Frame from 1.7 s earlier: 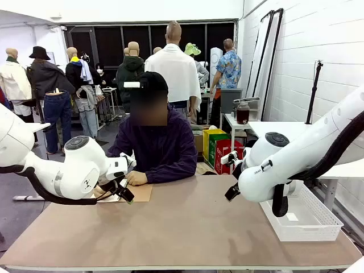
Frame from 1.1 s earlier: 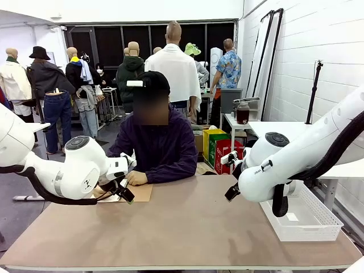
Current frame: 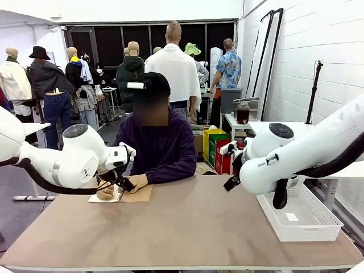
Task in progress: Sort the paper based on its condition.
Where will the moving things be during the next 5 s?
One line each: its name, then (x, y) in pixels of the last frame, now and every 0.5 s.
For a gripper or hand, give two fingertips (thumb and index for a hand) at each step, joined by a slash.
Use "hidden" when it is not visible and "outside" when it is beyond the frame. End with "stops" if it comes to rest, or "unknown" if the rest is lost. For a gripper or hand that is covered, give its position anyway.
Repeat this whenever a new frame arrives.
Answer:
orange pencil: (107, 184) (106, 183) (104, 182) (103, 182) (102, 182) (100, 182) (100, 182) (99, 181) (97, 181) (95, 181) (92, 181)
hand on the left: (113, 193)/(111, 196) (113, 192)/(111, 196) (112, 192)/(110, 195) (111, 192)/(109, 196) (109, 192)/(107, 196) (107, 192)/(106, 196) (106, 191)/(104, 195) (105, 191)/(103, 195) (103, 191)/(101, 195) (101, 191)/(99, 195) (98, 191)/(96, 196)
robot's left gripper: (131, 191)/(115, 183) (129, 171)/(112, 163) (123, 166)/(105, 159) (119, 165)/(101, 159) stops
robot's right gripper: (242, 178)/(227, 187) (245, 159)/(231, 169) (248, 151)/(234, 162) stops

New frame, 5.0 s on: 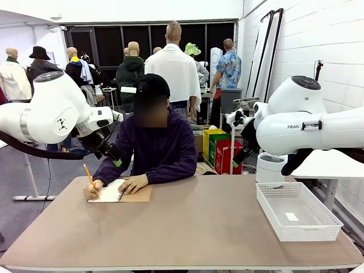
orange pencil: (92, 181) (91, 181) (91, 181) (89, 181) (88, 181) (87, 181) (87, 179) (103, 175) (130, 172) (168, 182) (168, 184)
hand on the left: (98, 191)/(96, 196) (97, 191)/(95, 196) (96, 191)/(94, 196) (94, 192)/(92, 196) (93, 192)/(91, 196) (92, 192)/(90, 196) (89, 188)/(85, 191) (103, 181)/(99, 183) (129, 172)/(125, 175) (114, 191)/(110, 197) (116, 191)/(111, 197)
hand on the right: (123, 179)/(118, 191) (123, 179)/(118, 191) (123, 179)/(118, 191) (123, 179)/(118, 191) (123, 179)/(118, 191) (123, 179)/(118, 191) (123, 179)/(118, 191) (126, 176)/(124, 184) (131, 169)/(133, 173) (166, 180)/(169, 183) (153, 182)/(155, 187)

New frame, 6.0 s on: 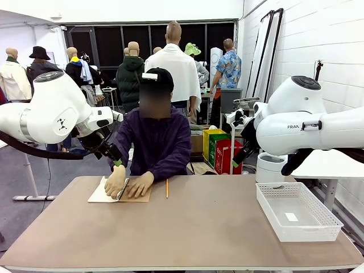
white notebook paper sheet: (108, 189) (110, 187) (114, 185) (116, 184) (122, 177) (128, 171) (136, 164) (138, 162) (141, 159) (143, 157) (146, 155)
hand on the left: (119, 192)/(114, 198) (120, 191)/(114, 199) (121, 191)/(114, 199) (128, 188)/(121, 195) (139, 177)/(135, 184) (149, 168)/(146, 174) (151, 159)/(150, 164) (143, 157)/(143, 162) (136, 154)/(136, 159) (131, 153)/(131, 157) (140, 156)/(137, 158)
hand on the right: (129, 185)/(127, 196) (127, 185)/(125, 196) (128, 186)/(126, 196) (130, 187)/(127, 197) (133, 188)/(130, 198) (134, 188)/(130, 198) (135, 187)/(131, 196) (140, 180)/(140, 187) (146, 173)/(148, 177) (151, 167)/(155, 170) (151, 166)/(155, 168)

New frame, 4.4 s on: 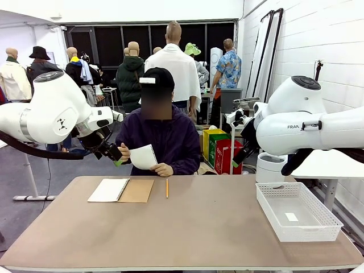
white notebook paper sheet: (143, 157) (145, 155) (150, 155) (165, 158) (180, 161) (186, 162) (188, 163) (190, 163) (192, 164) stops
hand on the left: (130, 152)/(130, 156) (139, 155)/(136, 158) (145, 158)/(141, 160) (143, 161)/(142, 165) (141, 163)/(142, 170) (142, 164)/(143, 171) (140, 164)/(139, 169) (133, 167)/(130, 172) (134, 169)/(131, 173) stops
hand on the right: (151, 168)/(155, 170) (151, 166)/(155, 168) (154, 164)/(158, 167) (167, 163)/(169, 166) (181, 161)/(180, 166) (187, 162)/(185, 167) (188, 162)/(186, 168) (189, 163)/(186, 168) stops
robot's right gripper: (249, 153)/(235, 164) (249, 153)/(235, 164) (249, 153)/(235, 164) (249, 153)/(235, 164) (249, 153)/(235, 164) (249, 153)/(235, 164) (249, 152)/(233, 158) (245, 159)/(226, 154) (242, 161)/(224, 153) (240, 163)/(222, 153) (231, 164)/(218, 148)

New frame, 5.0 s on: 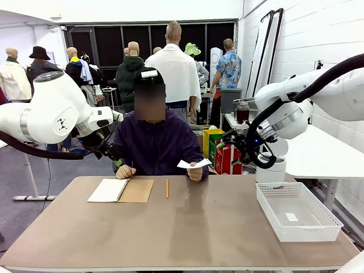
white notebook paper sheet: (194, 164) (196, 164) (196, 165) (196, 165) (197, 165) (198, 166) (206, 168) (233, 179) (250, 181) (249, 182) (264, 184)
orange pencil: (167, 188) (167, 188) (167, 188) (167, 188) (167, 188) (167, 188) (167, 188) (161, 184) (137, 168) (109, 171) (111, 175)
hand on the left: (135, 170)/(132, 174) (136, 170)/(133, 174) (136, 170)/(133, 174) (136, 171)/(133, 175) (136, 171)/(133, 175) (136, 171)/(133, 175) (136, 171)/(133, 175) (134, 170)/(131, 174) (126, 167)/(123, 171) (113, 170)/(109, 174) (114, 177)/(111, 180)
hand on the right: (191, 164)/(187, 169) (191, 164)/(188, 170) (192, 165)/(188, 170) (192, 165)/(188, 171) (192, 165)/(188, 170) (190, 168)/(184, 172) (183, 176)/(174, 177) (160, 179)/(163, 183) (139, 166)/(140, 171) (129, 174)/(133, 177) (130, 174)/(133, 177)
robot's right gripper: (231, 164)/(218, 148) (223, 169)/(212, 152) (216, 171)/(206, 153) (211, 169)/(205, 158) (207, 165)/(207, 164) (207, 163)/(207, 163) (211, 156)/(210, 155) (243, 169)/(243, 168) (253, 170)/(253, 170) (255, 171)/(255, 170) (275, 172)/(275, 172)

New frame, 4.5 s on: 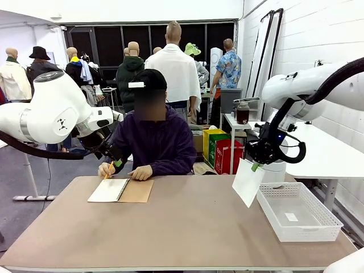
white notebook paper sheet: (249, 182) (264, 184) (277, 186) (278, 188) (279, 197) (281, 209) (285, 213) (288, 215) (290, 218) stops
orange pencil: (109, 171) (111, 175) (113, 178) (111, 177) (109, 174) (108, 175) (105, 180) stops
hand on the left: (113, 170)/(109, 174) (114, 177)/(111, 180) (115, 182)/(112, 185) (114, 181)/(111, 185) (110, 179)/(109, 184) (111, 181)/(110, 187) (112, 188)/(111, 193) (113, 189)/(112, 194) (114, 189)/(114, 195) (114, 190)/(113, 195) (111, 190)/(110, 194)
hand on the right: (129, 174)/(133, 177) (130, 174)/(133, 177) (130, 174)/(131, 178) (126, 176)/(126, 180) (126, 177)/(127, 181) (129, 177)/(128, 181) (144, 179)/(146, 184) (149, 181)/(151, 185) (151, 182)/(153, 186) (148, 180)/(153, 184) (126, 180)/(123, 189)
robot's right gripper: (255, 171)/(255, 170) (275, 172)/(275, 172) (284, 177)/(284, 177) (284, 178)/(284, 178) (283, 187)/(283, 187) (285, 201)/(284, 201) (293, 208)/(288, 206) (303, 210)/(286, 204) (306, 208)/(282, 201) stops

